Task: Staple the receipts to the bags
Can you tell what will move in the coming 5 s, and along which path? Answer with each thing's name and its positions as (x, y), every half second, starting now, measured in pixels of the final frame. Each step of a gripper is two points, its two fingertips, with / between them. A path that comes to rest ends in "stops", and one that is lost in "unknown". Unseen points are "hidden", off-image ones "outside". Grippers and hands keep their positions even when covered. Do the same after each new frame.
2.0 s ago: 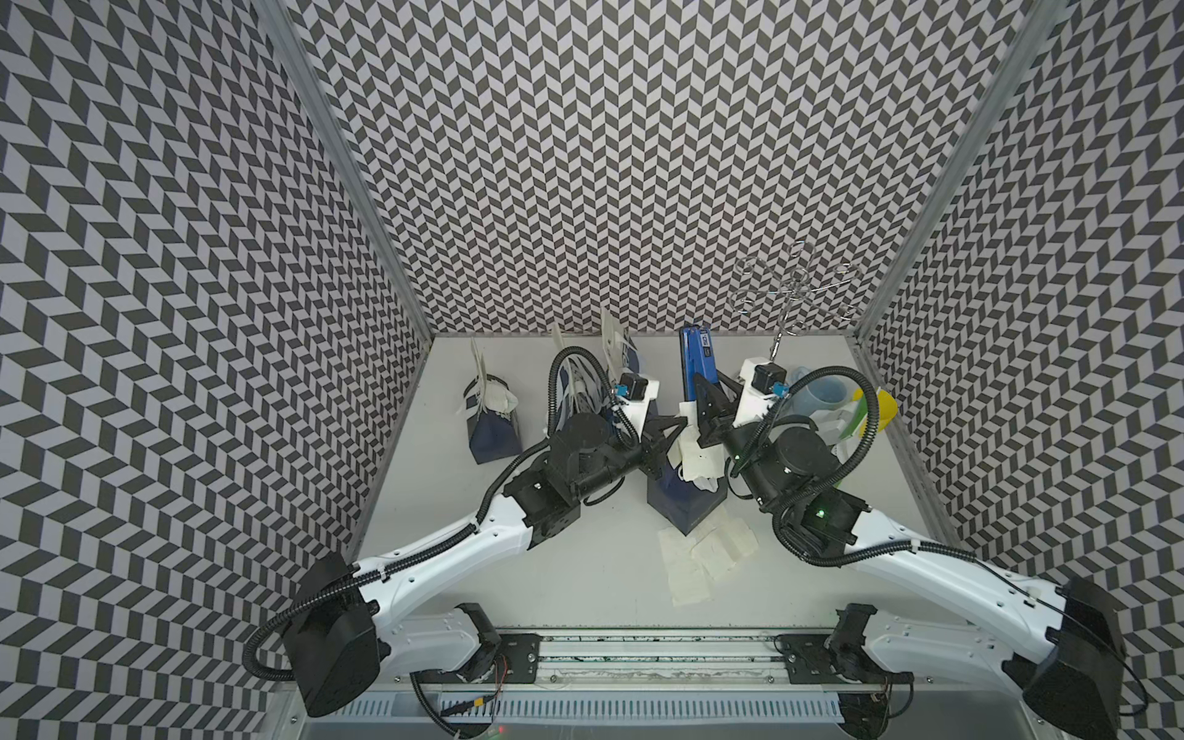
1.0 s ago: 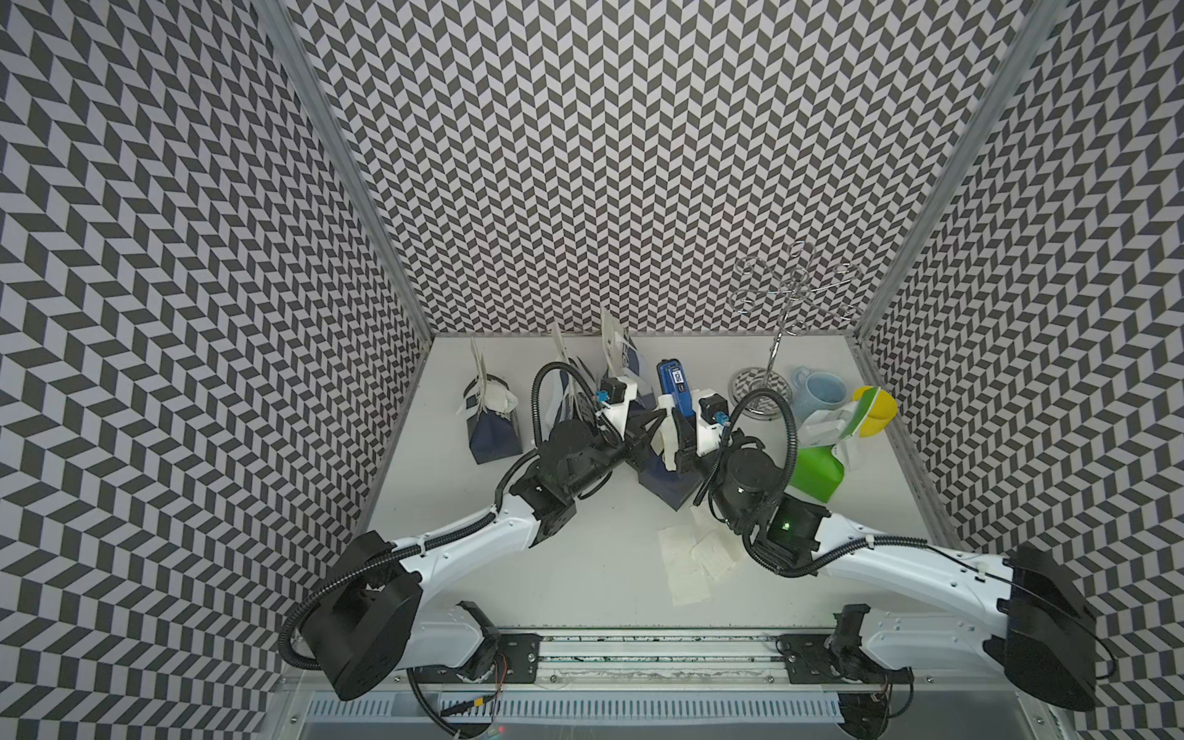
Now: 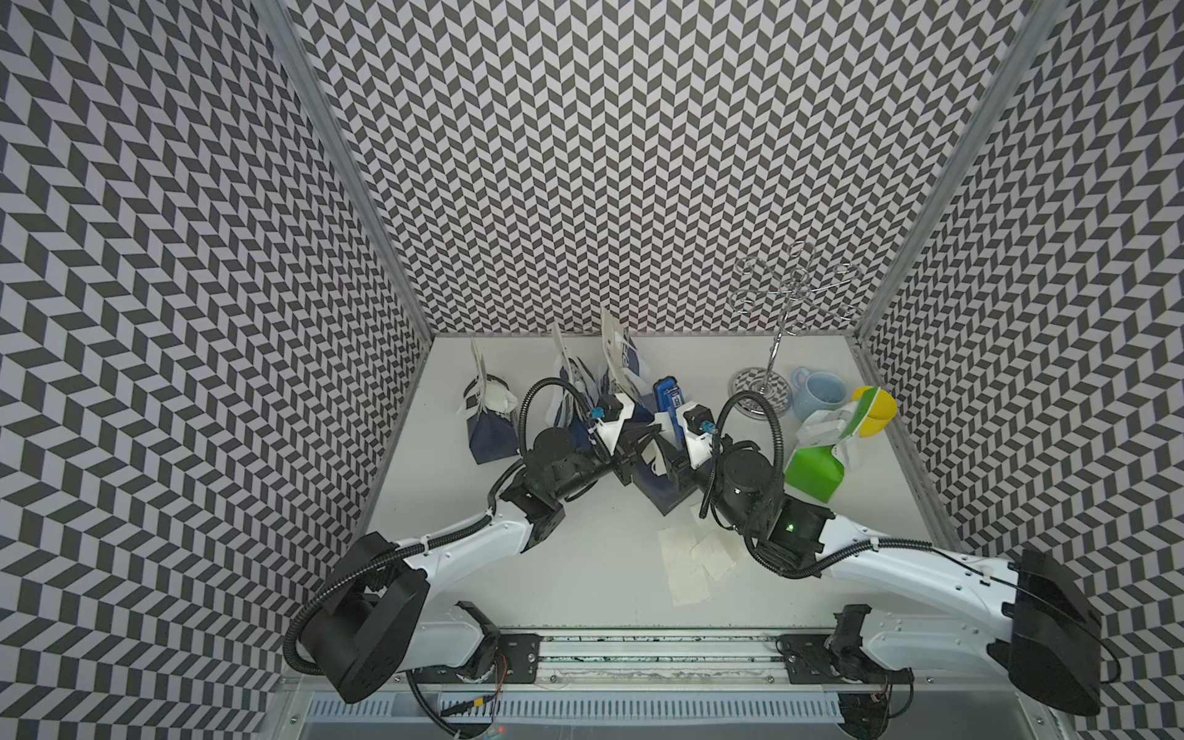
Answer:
blue stapler: (673, 409) (684, 429) (697, 451) (717, 507) (728, 528) stops
navy bag with white handles: (664, 470) (668, 477) (681, 487) (690, 492) (687, 484) (682, 479) (678, 480) (673, 481) (672, 481) (672, 479) (667, 463)
white paper receipt: (662, 446) (670, 461) (668, 475) (674, 473) (680, 463) (680, 460) (678, 462) (679, 461) (681, 457) (677, 456) (673, 440)
robot's left gripper: (662, 428)/(663, 429) (670, 446)/(670, 447) (673, 457)/(674, 458) (671, 455)/(671, 456) (672, 444)/(672, 445) (674, 437)/(674, 438) (675, 444)/(675, 445) (674, 439)/(678, 452) (671, 437)/(677, 452) (670, 439)/(670, 439) (662, 417)/(662, 418)
robot's right gripper: (652, 434)/(676, 419) (653, 454)/(683, 431) (659, 462)/(699, 428) (664, 448)/(700, 419) (697, 432)/(738, 410) (682, 464)/(715, 440) (686, 453)/(694, 445) (693, 434)/(693, 434) (689, 436)/(689, 436) (678, 435)/(679, 434) (699, 456)/(731, 446)

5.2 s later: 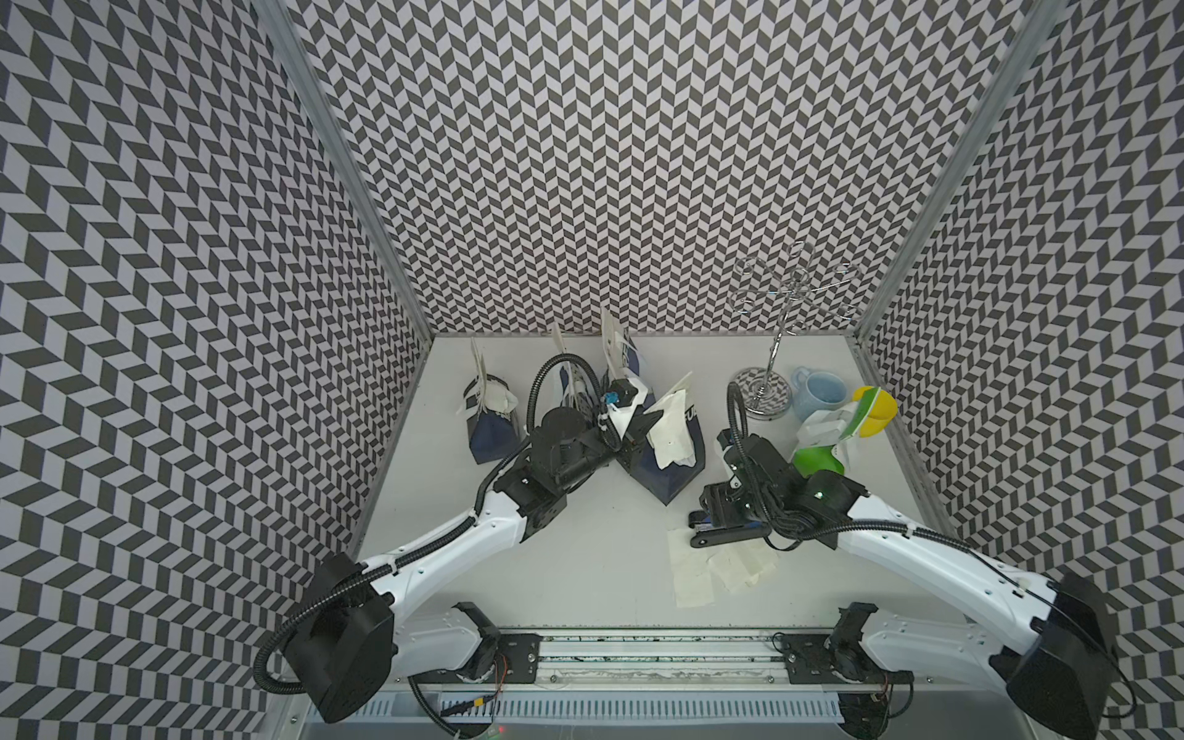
blue stapler: (729, 527) (729, 527) (719, 515) (713, 499) (717, 499) (730, 473) (743, 379) (689, 399) (690, 421) (683, 426) (679, 431)
navy bag with white handles: (664, 453) (667, 446) (670, 446) (667, 444) (665, 445) (665, 456) (672, 498) (682, 538) stops
white paper receipt: (672, 429) (667, 423) (666, 424) (663, 424) (663, 425) (666, 435) (673, 473) (679, 508) stops
white paper receipt: (740, 559) (743, 559) (747, 535) (748, 505) (747, 499) stops
robot's left gripper: (660, 411)/(661, 411) (651, 405)/(652, 406) (649, 405)/(650, 406) (649, 405)/(650, 406) (649, 406)/(650, 407) (657, 418)/(658, 419) (672, 447)/(672, 448) (677, 477)/(677, 478) stops
robot's right gripper: (702, 500)/(733, 493) (734, 527)/(765, 538) (708, 473)/(733, 483) (723, 497)/(738, 499) (722, 498)/(731, 497) (727, 488)/(730, 488) (753, 364)/(756, 364) (686, 405)/(687, 404) (689, 420)/(690, 418) (682, 427)/(682, 426) (678, 431)/(678, 429)

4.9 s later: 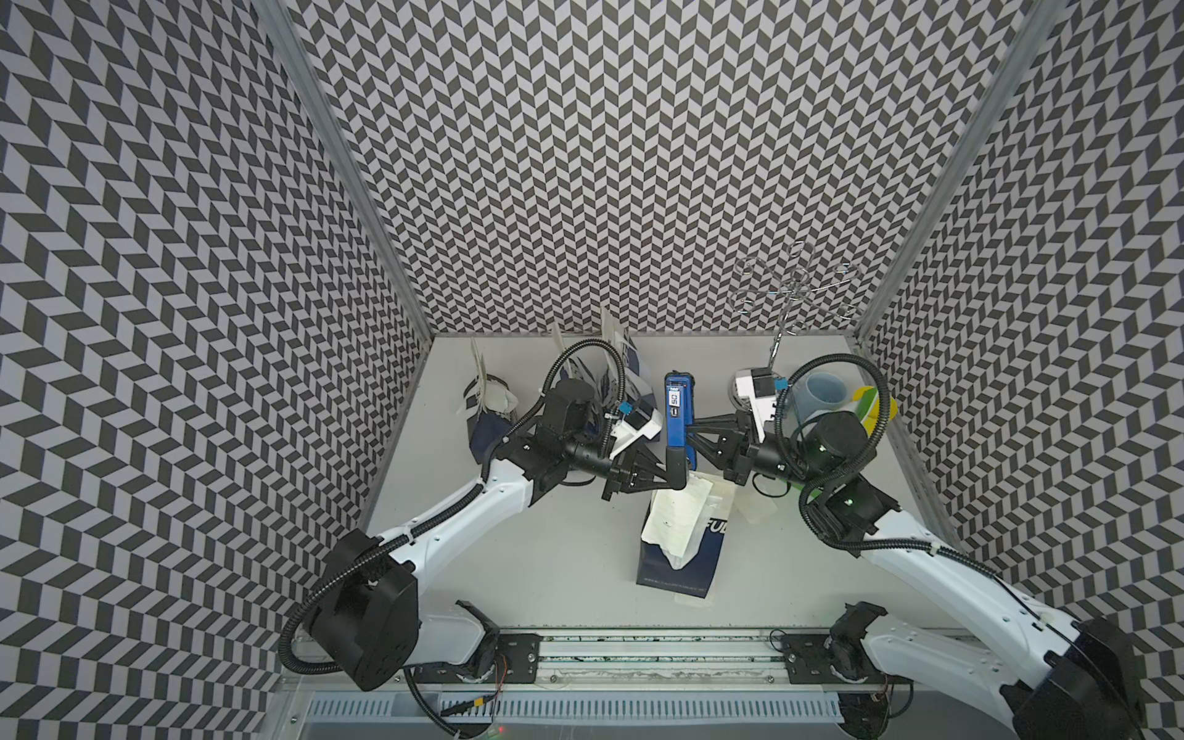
blue stapler: (679, 429) (677, 438) (672, 455) (673, 470) (676, 479) (677, 485) (679, 488) (680, 481) (686, 476) (693, 461) (697, 433)
navy bag with white handles: (683, 538) (677, 543) (658, 536) (655, 534) (663, 523) (668, 515) (665, 522) (660, 519) (660, 521) (665, 501) (667, 480)
white paper receipt: (677, 514) (674, 516) (662, 517) (660, 512) (660, 510) (660, 507) (660, 512) (659, 508) (661, 510) (668, 495) (679, 468)
robot's left gripper: (679, 481)/(679, 482) (677, 480)/(677, 481) (670, 481)/(670, 482) (675, 478)/(675, 480) (677, 472)/(677, 473) (675, 480)/(674, 481) (675, 482)/(675, 483) (679, 477)/(679, 479) (678, 475)/(678, 476) (685, 465)/(685, 467) (690, 431)/(690, 432)
robot's right gripper: (677, 431)/(678, 429) (676, 437)/(677, 435) (673, 452)/(674, 450) (675, 454)/(684, 433) (692, 446)/(716, 413) (700, 442)/(730, 406) (711, 487)/(730, 426) (673, 524)/(685, 462) (666, 493)/(672, 476) (679, 488)/(700, 446) (700, 446)/(722, 425)

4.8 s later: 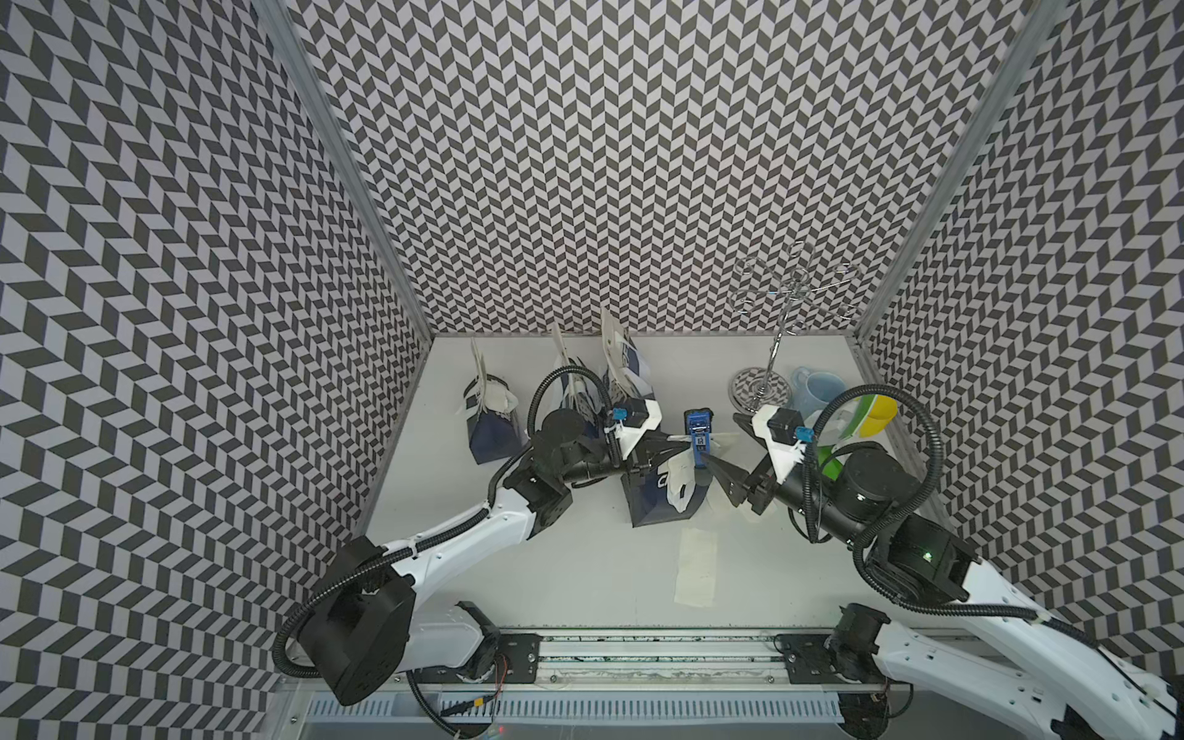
blue stapler: (697, 442) (697, 418) (771, 389) (784, 382) (761, 388) (751, 393) (751, 393) (751, 396) (747, 401) (743, 412) (739, 428)
navy bag with white handles: (666, 483) (668, 475) (668, 483) (637, 488) (594, 475) (575, 464) (568, 471) stops
white paper receipt: (677, 474) (681, 461) (679, 459) (641, 457) (578, 442) (557, 434) (562, 446) stops
robot's left gripper: (689, 443)/(690, 444) (689, 427)/(690, 428) (683, 431)/(684, 432) (637, 445)/(638, 446) (547, 425)/(548, 425) (531, 420)/(532, 420) (550, 420)/(558, 423) (517, 411)/(558, 422) (562, 316)/(599, 327) (604, 354)/(640, 352) (630, 362)/(631, 362)
robot's right gripper: (701, 453)/(731, 419) (694, 438)/(706, 430) (719, 419)/(731, 414) (794, 388)/(808, 390) (761, 400)/(771, 399) (755, 403)/(765, 401) (754, 406)/(764, 404) (753, 407)/(763, 405) (749, 413)/(760, 411) (755, 416)/(764, 413) (735, 432)/(744, 430)

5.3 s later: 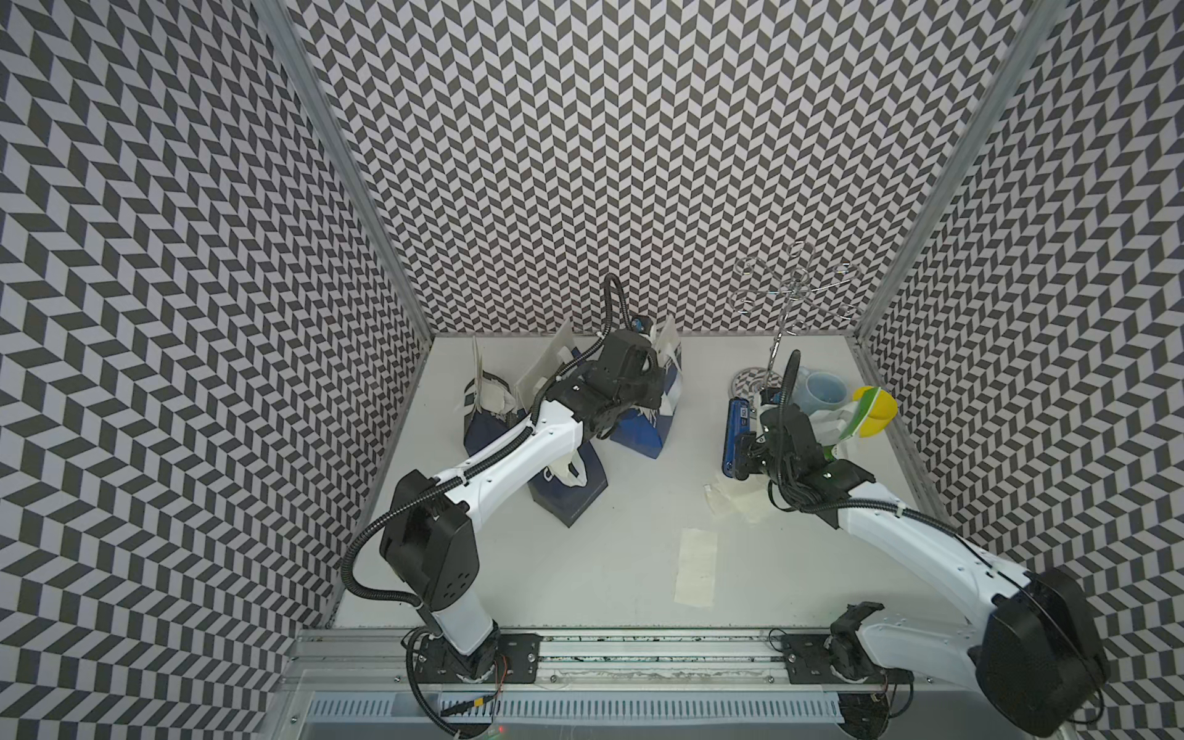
blue stapler: (736, 437) (730, 448) (723, 460) (722, 462) (722, 462) (722, 462) (722, 462) (722, 462) hidden hidden hidden
blue and white bag: (646, 400) (653, 416) (661, 432) (661, 436) stops
white paper receipt: (696, 568) (696, 568) (696, 568) (699, 566) (702, 565) (706, 563) (695, 479) (680, 419) (664, 425) stops
robot's left gripper: (652, 374)/(653, 374) (650, 402)/(651, 403) (657, 410)/(658, 411) (657, 420)/(657, 421) (645, 411)/(646, 411) (648, 413)/(649, 414) (653, 418)/(654, 419) (649, 416)/(664, 427) (650, 413)/(665, 424) (657, 414)/(666, 420) (660, 416)/(661, 416)
robot's right gripper: (736, 439)/(745, 439) (722, 449)/(731, 450) (728, 453)/(759, 459) (681, 533)/(710, 520) (672, 565)/(707, 544) (689, 545)/(690, 545) (709, 432)/(710, 432) (681, 410)/(682, 409) (667, 418)/(668, 417) stops

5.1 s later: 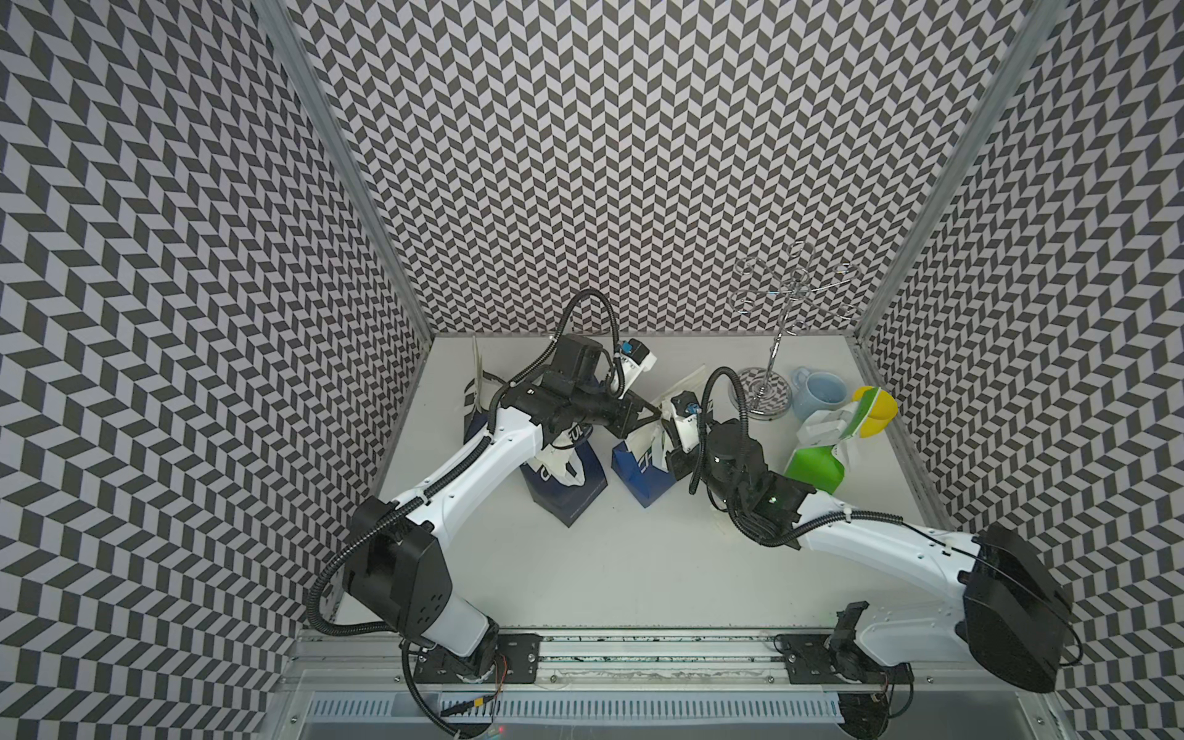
white paper receipt: (659, 431) (720, 403) (705, 411) (703, 405) (691, 407) (678, 409) (670, 408) (664, 408) (657, 407) (654, 412) (651, 416)
robot's left gripper: (660, 415)/(660, 415) (648, 393)/(665, 410) (681, 419)/(691, 443) (704, 445)/(704, 445) (685, 438)/(685, 438) (672, 455)/(672, 455) (677, 462)/(677, 462) (681, 458)/(681, 458) (605, 365)/(626, 378) (626, 388)/(645, 404) (641, 388)/(647, 394)
robot's right gripper: (664, 419)/(665, 419) (723, 384)/(723, 384) (702, 390)/(703, 390) (699, 387)/(700, 386) (712, 392)/(738, 383) (698, 451)/(704, 426) (699, 463)/(694, 430) (691, 423)/(691, 422) (665, 412)/(666, 412) (659, 414)/(660, 413) (657, 419)/(658, 418)

